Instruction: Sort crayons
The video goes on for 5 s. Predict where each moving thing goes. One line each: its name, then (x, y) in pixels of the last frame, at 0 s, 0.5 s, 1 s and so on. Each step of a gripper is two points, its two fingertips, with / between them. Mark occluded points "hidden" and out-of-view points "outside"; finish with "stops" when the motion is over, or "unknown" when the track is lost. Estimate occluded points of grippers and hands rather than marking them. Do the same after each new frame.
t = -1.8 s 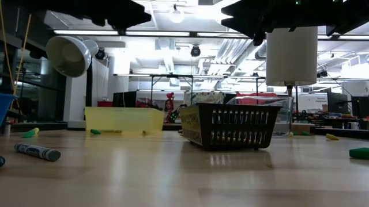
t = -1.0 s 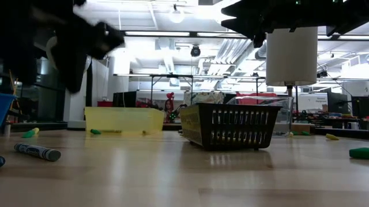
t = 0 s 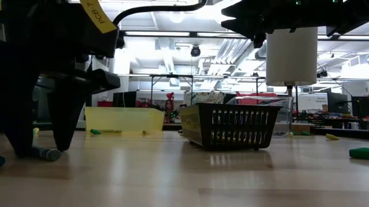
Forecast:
black crayon: (37, 152) (56, 149) (68, 147) (78, 145) (134, 66) (165, 42) (164, 45) (164, 46) (139, 79) (127, 99) (121, 112)
robot's left gripper: (66, 151)/(33, 157) (79, 148)/(62, 152) (89, 148)/(72, 151) (79, 157)/(78, 157) (137, 67)/(137, 67) (166, 39)/(166, 39) (166, 42)/(166, 42) (166, 44)/(166, 44) (141, 77)/(141, 77) (129, 105)/(129, 105) (125, 107)/(126, 107)
robot's right gripper: (221, 13)/(221, 23) (221, 13)/(221, 23) (221, 13)/(221, 23) (221, 13)/(221, 23) (221, 14)/(221, 24) (221, 21)/(221, 30) (221, 7)/(221, 16) (219, 17)/(220, 25) (218, 22)/(220, 30) stops

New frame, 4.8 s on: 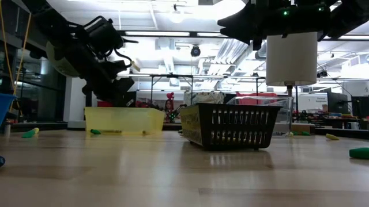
black crayon: (123, 108) (118, 118) (112, 127) (110, 131) stops
robot's left gripper: (126, 107)/(126, 107) (124, 105)/(128, 105) (155, 78)/(159, 75) (161, 16)/(158, 8) (155, 22)/(153, 15) (154, 24)/(153, 17) (154, 24)/(152, 17) (154, 25)/(152, 18) (154, 21)/(152, 14) outside outside
robot's right gripper: (218, 23)/(220, 31) (218, 24)/(220, 32) (218, 27)/(220, 34) (218, 28)/(220, 36) (218, 26)/(220, 33) (218, 25)/(220, 33) (218, 26)/(220, 33) (218, 26)/(220, 33) (192, 54)/(197, 57) (196, 119)/(196, 115) (187, 120)/(188, 118)

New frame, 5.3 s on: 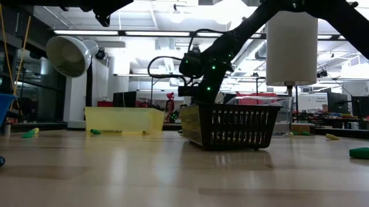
dark crayon: hidden hidden hidden hidden hidden (205, 51) (205, 39) (172, 37) (129, 46) hidden hidden
robot's left gripper: outside outside outside (133, 0)/outside (132, 2)/outside (133, 5)/outside (134, 8)/outside outside outside outside outside
robot's right gripper: (192, 132)/(193, 130) (194, 134)/(195, 132) (201, 138)/(202, 137) (203, 140)/(203, 140) (194, 126)/(194, 126) (206, 90)/(206, 90) (205, 34)/(205, 34) (200, 37)/(200, 37) (102, 45)/(102, 45) outside outside

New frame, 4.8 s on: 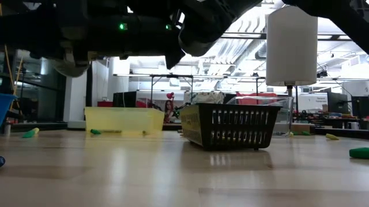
black crayon: (110, 131) (110, 131) (110, 131) (110, 131) (110, 131) (110, 131) (110, 131) (110, 131) (110, 131) (110, 131) (117, 117)
yellow plastic bin: (124, 121) (124, 121) (124, 121) (124, 121) (124, 121) (124, 121) (124, 121) (124, 121) (124, 121) (124, 121) (124, 107)
robot's left gripper: outside outside outside outside outside (136, 3)/outside (151, 22)/(151, 15) (155, 28)/(156, 21) (179, 93)/(182, 93) (187, 109)/(185, 111) (178, 127)/(175, 129)
robot's right gripper: outside outside outside outside (81, 54)/(88, 56) (200, 27)/(203, 34) (200, 26)/(203, 33) (200, 27)/(203, 33) outside/(213, 1) outside/(213, 4) outside/(213, 5)

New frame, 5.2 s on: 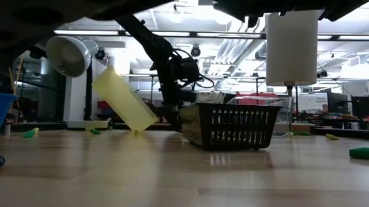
black crayon: (120, 109) (128, 121) (140, 133) (140, 132) (143, 132) (144, 132) (144, 132) (149, 132) (159, 133) (164, 133) (153, 133)
yellow plastic bin: (125, 100) (122, 105) (121, 118) (122, 117) (123, 117) (124, 117) (124, 117) (131, 118) (142, 120) (148, 121) (138, 121)
small green toy vegetable: (96, 132) (96, 132) hidden hidden (96, 132) (96, 132) (96, 132) (99, 132) (105, 131) (110, 131) hidden
robot's left gripper: (180, 128)/(177, 131) (180, 128)/(177, 131) (181, 125)/(178, 127) (185, 125)/(182, 127) (178, 115)/(176, 117) (156, 65)/(156, 65) (132, 106)/(132, 106) (140, 116)/(140, 116) (158, 106)/(158, 106) (143, 113)/(143, 113) (116, 120)/(116, 120)
robot's right gripper: outside/(213, 6) outside/(213, 6) outside/(213, 8) outside/(213, 8) (211, 1)/(213, 9) (211, 3)/(213, 12) (211, 3)/(213, 11) (211, 4)/(213, 13) (211, 8)/(213, 16) stops

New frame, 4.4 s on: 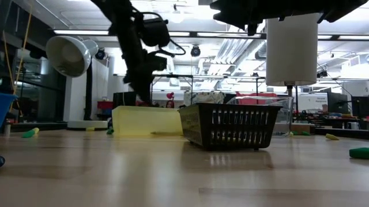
black crayon: (166, 133) (155, 133) (144, 133) (135, 133) (135, 133) (135, 133) (135, 133) (135, 132) (132, 130) (134, 126) (135, 127)
yellow plastic bin: (150, 121) (140, 121) (130, 121) (122, 121) (122, 121) (122, 121) (122, 121) (122, 119) (122, 115) (128, 110) (128, 112)
small green toy vegetable: (110, 131) hidden hidden hidden hidden hidden hidden hidden (88, 130) stops
robot's left gripper: (148, 105)/(148, 105) (124, 119)/(124, 119) (98, 112)/(98, 112) (136, 100)/(136, 100) (186, 88)/(186, 88) (186, 107)/(186, 107) (176, 115)/(174, 116) (182, 125)/(178, 126) (184, 124)/(181, 126) (192, 124)/(191, 126) (195, 117)/(194, 118)
robot's right gripper: (210, 7)/(213, 16) (210, 8)/(213, 17) (210, 8)/(213, 17) (210, 7)/(213, 16) (211, 16)/(213, 25) (209, 22)/(213, 29) (210, 27)/(213, 34) stops

